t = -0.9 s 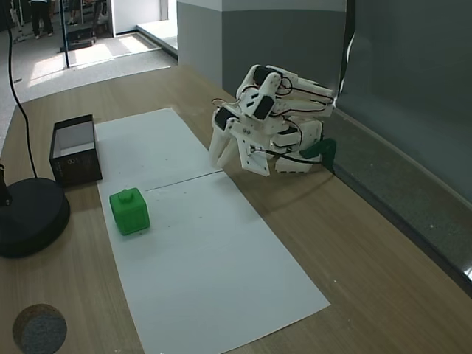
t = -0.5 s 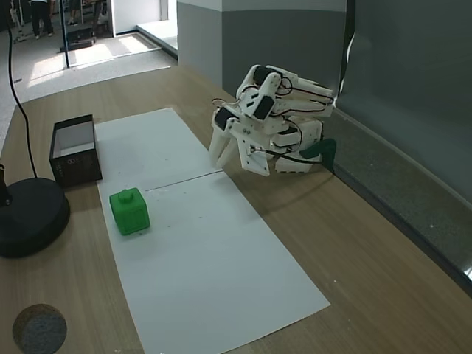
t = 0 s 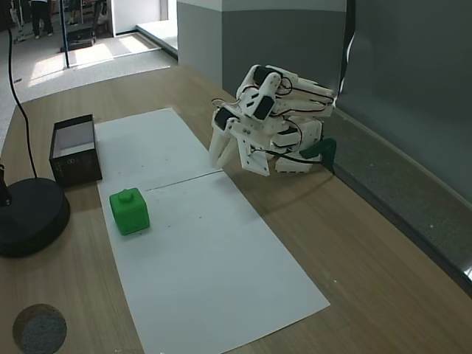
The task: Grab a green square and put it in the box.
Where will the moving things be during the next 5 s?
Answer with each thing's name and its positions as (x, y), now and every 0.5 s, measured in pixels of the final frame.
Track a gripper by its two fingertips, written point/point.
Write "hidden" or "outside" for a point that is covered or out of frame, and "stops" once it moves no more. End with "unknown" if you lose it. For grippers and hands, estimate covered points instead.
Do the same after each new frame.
green toy block: (130, 212) (130, 212) (130, 212) (130, 212) (130, 212) (131, 211) (123, 174) (85, 52) hidden (76, 155) (77, 156)
gripper: (215, 169)/(215, 169) (200, 166)/(200, 166) (194, 149)/(174, 132) (184, 149)/(144, 151) (162, 180)/(120, 192) (149, 213)/(110, 227) (131, 200)/(113, 206) (84, 70)/(72, 60) (82, 131)/(69, 125) (89, 138)/(67, 129) (105, 27)/(104, 27)

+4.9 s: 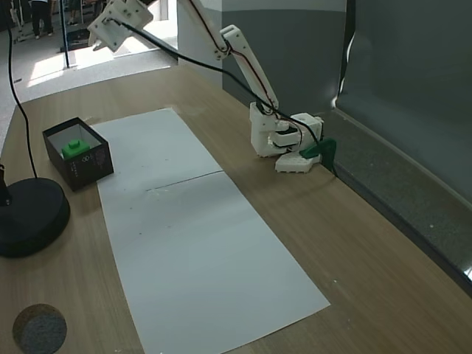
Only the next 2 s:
gripper: (90, 48)/(90, 48) (211, 10)/(211, 10) (216, 74)/(216, 74) (188, 130)/(188, 130) (184, 150)/(184, 150)

